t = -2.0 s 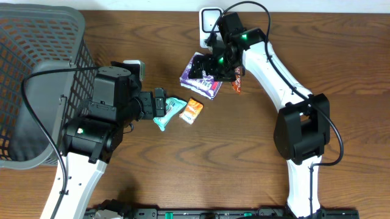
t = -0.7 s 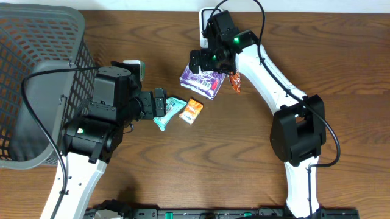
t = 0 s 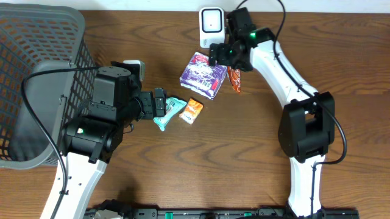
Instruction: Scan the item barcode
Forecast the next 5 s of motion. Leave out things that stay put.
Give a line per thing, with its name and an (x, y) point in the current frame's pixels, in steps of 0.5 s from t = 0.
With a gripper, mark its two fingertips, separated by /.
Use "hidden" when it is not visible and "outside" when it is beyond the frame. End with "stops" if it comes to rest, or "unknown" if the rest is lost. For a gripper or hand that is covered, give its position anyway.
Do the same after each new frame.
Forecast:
purple and pink packet: (203, 75) (203, 75) (219, 74) (219, 74) (224, 77) (233, 74) (243, 72) (235, 78) (235, 78) (235, 78) (223, 82)
red-brown candy bar: (234, 73) (234, 73) hidden (253, 64) (253, 64) (253, 64) (253, 64) (253, 64) hidden (253, 64) hidden
robot's right gripper: (210, 61)/(236, 64) (209, 74)/(228, 81) (229, 67)/(251, 75) (222, 71)/(242, 76) (233, 78)/(233, 78) (257, 61)/(257, 61) (250, 72)/(253, 71) (206, 84)/(228, 75) (187, 64)/(212, 59) (245, 61)/(259, 60) (226, 74)/(229, 74)

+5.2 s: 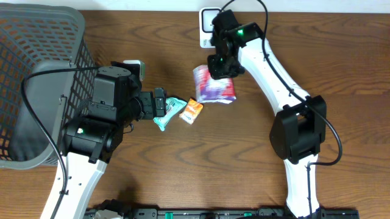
purple and pink packet: (214, 84) (209, 85) (209, 85) (209, 85) (209, 82) (206, 72) (204, 62) (206, 45) (212, 18) (244, 19) (292, 39)
robot's right gripper: (212, 76)/(221, 76) (220, 69)/(247, 69) (228, 69)/(254, 69) (213, 81)/(235, 83) (212, 77)/(234, 78) (214, 87)/(227, 88) (224, 66)/(225, 66) (214, 48)/(217, 47) (222, 1)/(224, 2) (224, 20)/(226, 21) (341, 25)/(344, 27)

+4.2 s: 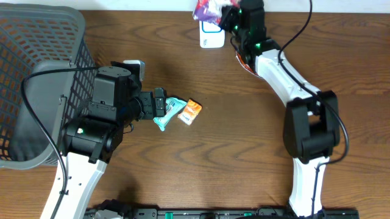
purple and pink packet: (215, 7) (263, 27) (311, 47) (360, 68) stops
red-brown candy bar: (253, 64) (253, 64) (253, 64) (253, 64) (253, 64) (253, 64) (253, 64) (253, 64) (253, 64) (248, 68) (246, 69)
robot's right gripper: (224, 10)/(227, 11) (252, 17)/(254, 18) (359, 40)/(368, 48) (335, 26)/(358, 44) (250, 41)/(274, 39) (239, 59)/(264, 47) (246, 57)/(268, 47) (246, 63)/(264, 57) (246, 65)/(257, 61) (245, 68)/(250, 67) (248, 64)/(257, 62)

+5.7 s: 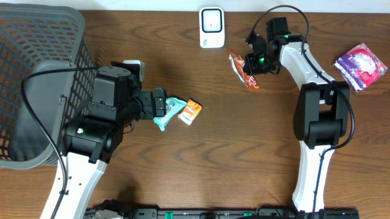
red-brown candy bar: (243, 70) (237, 60) (227, 25) (215, 17) (219, 63) (219, 67) (219, 68) (217, 61) (215, 51) (218, 29) hidden
robot's right gripper: (245, 69)/(245, 69) (239, 58)/(239, 58) (230, 20)/(230, 20) (217, 13)/(217, 13) (277, 15)/(278, 15) (222, 47)/(237, 38) (214, 69)/(225, 57) (217, 72)/(225, 62) (220, 63)/(220, 63) (216, 19)/(216, 19) (240, 19)/(240, 19)

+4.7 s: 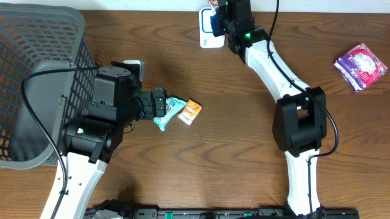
red-brown candy bar: (221, 12) hidden (334, 60) hidden (330, 58) stops
small orange and white packet: (190, 112) (190, 112) (190, 112) (190, 112) (190, 112) (190, 112) (190, 112) (190, 112) (190, 112) (211, 113) (217, 113)
robot's right gripper: (218, 13)/(218, 13) (283, 30)/(283, 30) (325, 51)/(347, 52) (274, 33)/(297, 33) (194, 72)/(216, 64) (185, 78)/(211, 68) (182, 86)/(208, 83) (183, 100)/(194, 100) (180, 114)/(193, 115) (203, 115)/(217, 114) (213, 101)/(228, 98)

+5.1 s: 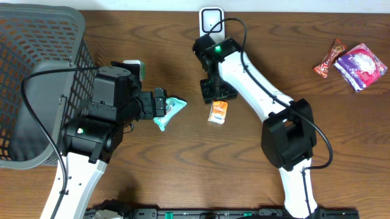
small orange and white packet: (218, 113) (216, 112) (207, 106) (204, 105) (204, 105) (205, 105) (206, 104) (208, 103) (210, 102) stops
robot's right gripper: (210, 104)/(224, 101) (209, 113)/(221, 112) (208, 98)/(208, 98) (204, 101)/(205, 101) (196, 94)/(211, 94) (199, 102)/(210, 103) (205, 101)/(205, 101) (199, 89)/(199, 89) (224, 103)/(227, 105) (216, 91)/(229, 94) (211, 102)/(221, 103)

